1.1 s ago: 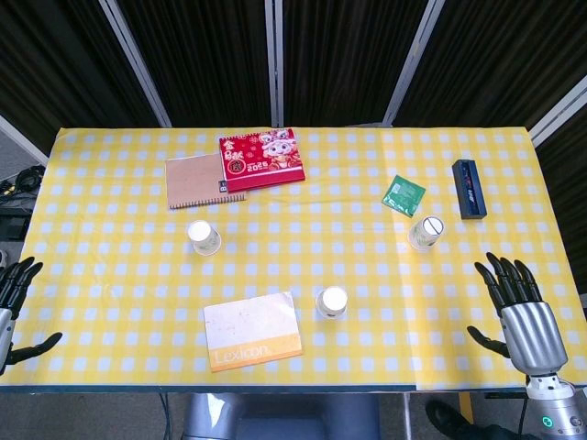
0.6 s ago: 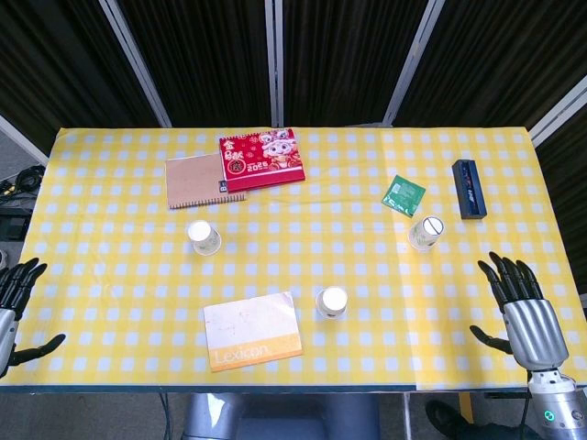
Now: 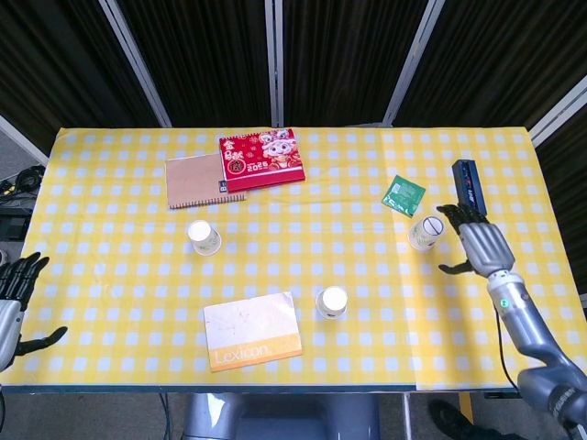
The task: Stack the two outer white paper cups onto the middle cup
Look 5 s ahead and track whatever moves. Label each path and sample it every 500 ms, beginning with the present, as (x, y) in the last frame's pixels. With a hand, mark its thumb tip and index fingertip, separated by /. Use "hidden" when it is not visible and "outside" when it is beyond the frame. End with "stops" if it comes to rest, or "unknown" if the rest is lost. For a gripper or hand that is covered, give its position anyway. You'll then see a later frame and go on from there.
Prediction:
white paper cup with black-marked base: (426, 233) (425, 233) (425, 233) (412, 235) (391, 238) (343, 271) (327, 292) (333, 300) stops
left robot hand: (67, 328)/(49, 258) (66, 322)/(46, 252) (66, 320)/(47, 251) (67, 320)/(49, 251) (68, 321)/(50, 251) (70, 322)/(52, 252) (69, 322)/(52, 252) (68, 322)/(50, 251) (68, 322)/(51, 251) (69, 322)/(52, 251) (71, 314)/(55, 243)
right robot hand: (439, 266)/(437, 208) (422, 239)/(420, 193) (419, 240)/(415, 202) (409, 242)/(404, 212) (392, 244)/(384, 221) (346, 280)/(331, 258) (329, 301)/(311, 280) (334, 308)/(315, 288) (338, 307)/(317, 285) (343, 309)/(314, 279) (366, 307)/(330, 261)

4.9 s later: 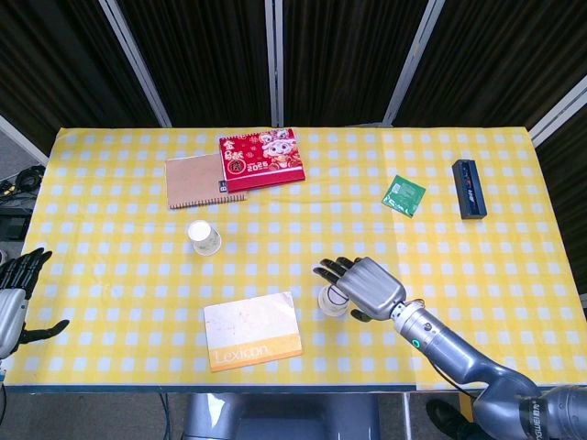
white paper cup: (205, 237) (205, 237) (205, 237) (205, 237) (205, 237) (208, 238) (234, 239) (305, 271) (335, 291) (337, 295) (336, 296)
left robot hand: (69, 322)/(52, 251) (78, 281)/(65, 213) (151, 250)/(167, 188) (186, 249)/(208, 197) (199, 246)/(220, 209) (204, 245)/(215, 222) (227, 247)/(239, 225) (295, 281)/(320, 261) (327, 299)/(357, 283) (334, 299)/(367, 285) (327, 294)/(368, 270)
right robot hand: (351, 312)/(314, 269) (425, 286)/(396, 227) (471, 318)/(467, 255) (468, 323)/(463, 259) (468, 320)/(464, 256) (470, 319)/(467, 254) (474, 316)/(474, 251) (479, 313)/(483, 248) (483, 310)/(488, 245) (488, 308)/(494, 243) (489, 307)/(497, 241)

